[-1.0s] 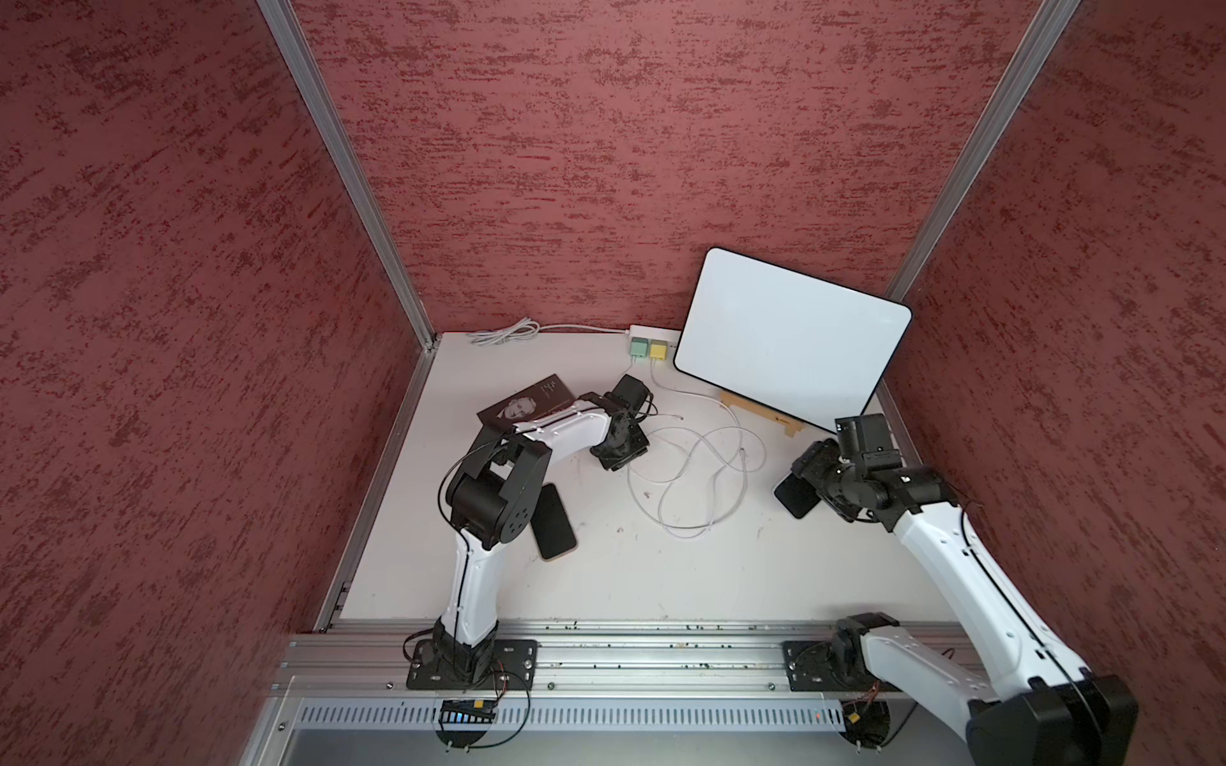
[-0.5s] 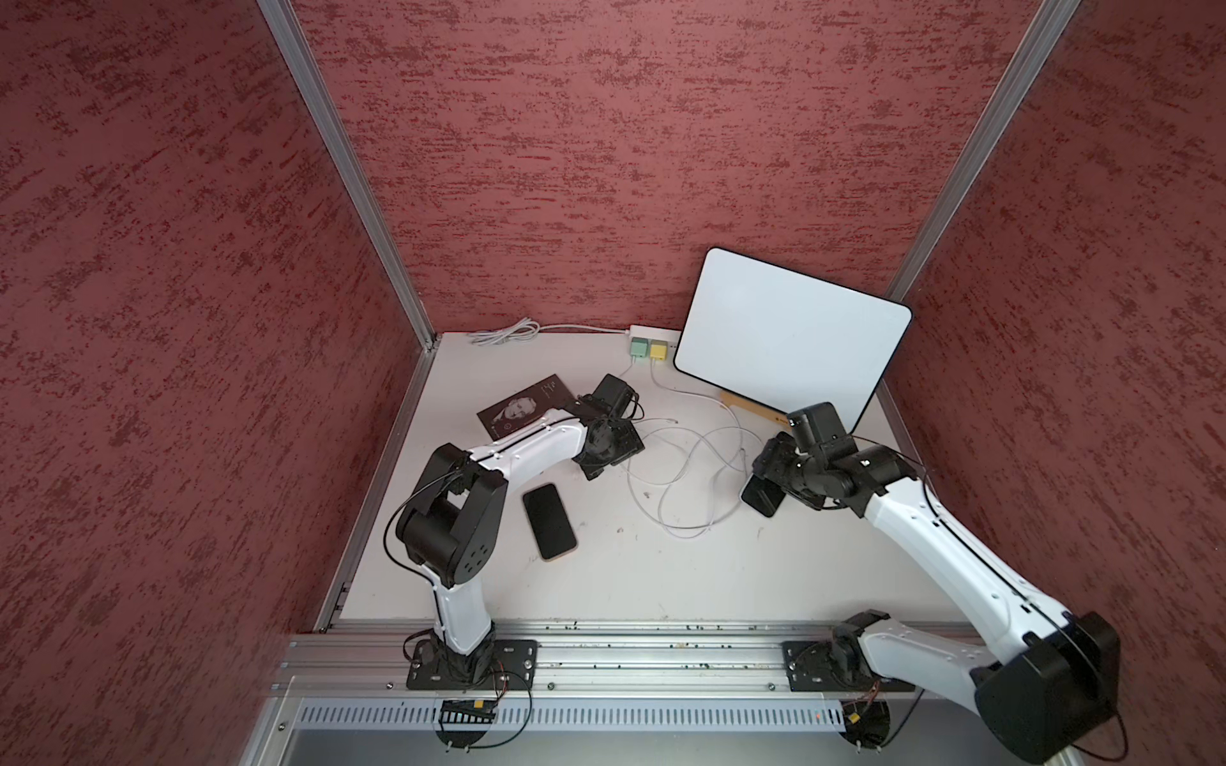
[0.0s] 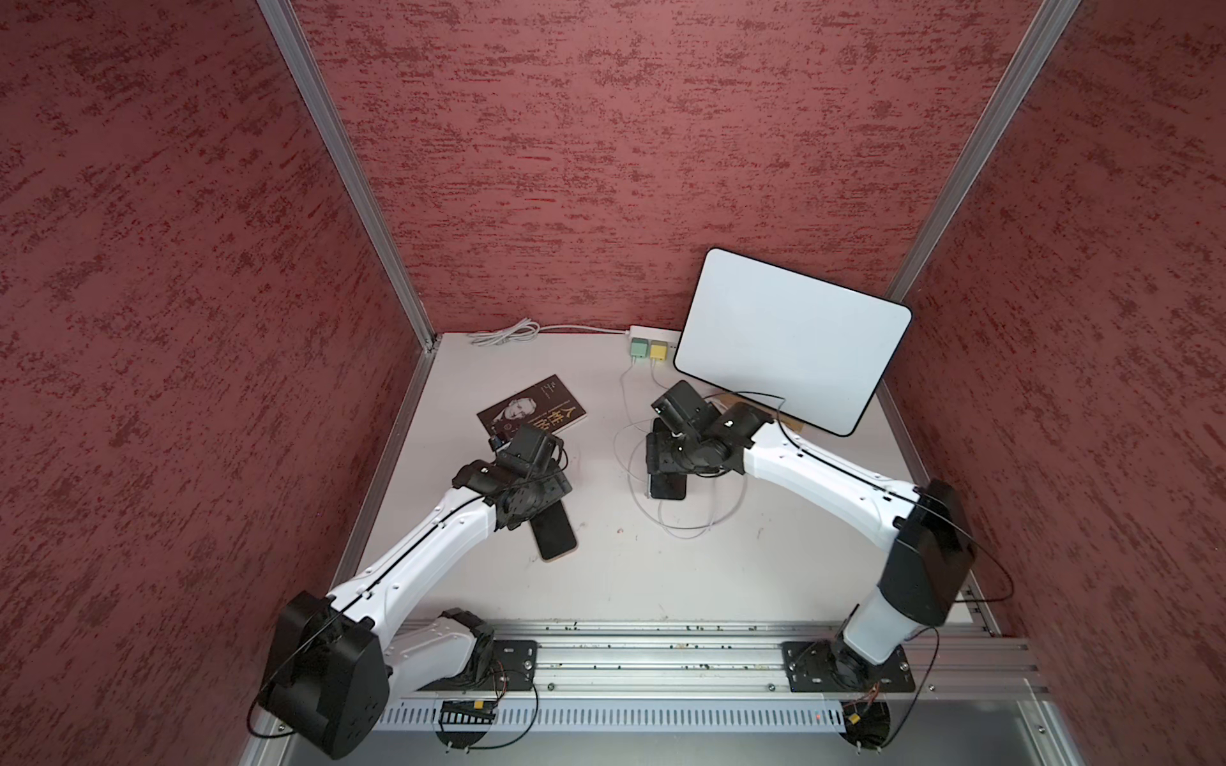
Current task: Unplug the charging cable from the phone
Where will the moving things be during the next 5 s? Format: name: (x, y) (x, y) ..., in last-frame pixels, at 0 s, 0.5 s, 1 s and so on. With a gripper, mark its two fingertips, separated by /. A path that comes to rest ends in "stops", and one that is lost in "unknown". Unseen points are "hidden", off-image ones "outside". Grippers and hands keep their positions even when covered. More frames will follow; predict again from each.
black smartphone: (669, 469) (614, 490) (603, 497) stops
robot's left gripper: (524, 506)/(559, 483) (503, 529)/(536, 500) (507, 531)/(539, 502) (507, 533)/(539, 504) (507, 533)/(539, 504) (504, 534)/(542, 499) (510, 496)/(550, 465) (502, 434)/(547, 414) (461, 449)/(506, 436) (477, 439)/(522, 433) (474, 431)/(520, 425)
robot's right gripper: (648, 458)/(687, 458) (584, 488)/(620, 474) (589, 501)/(623, 486) (584, 499)/(618, 484) (584, 501)/(617, 486) (586, 493)/(622, 477) (624, 443)/(670, 429) (739, 414)/(791, 416) (797, 420)/(850, 433) (803, 436)/(852, 450) (798, 420)/(846, 428)

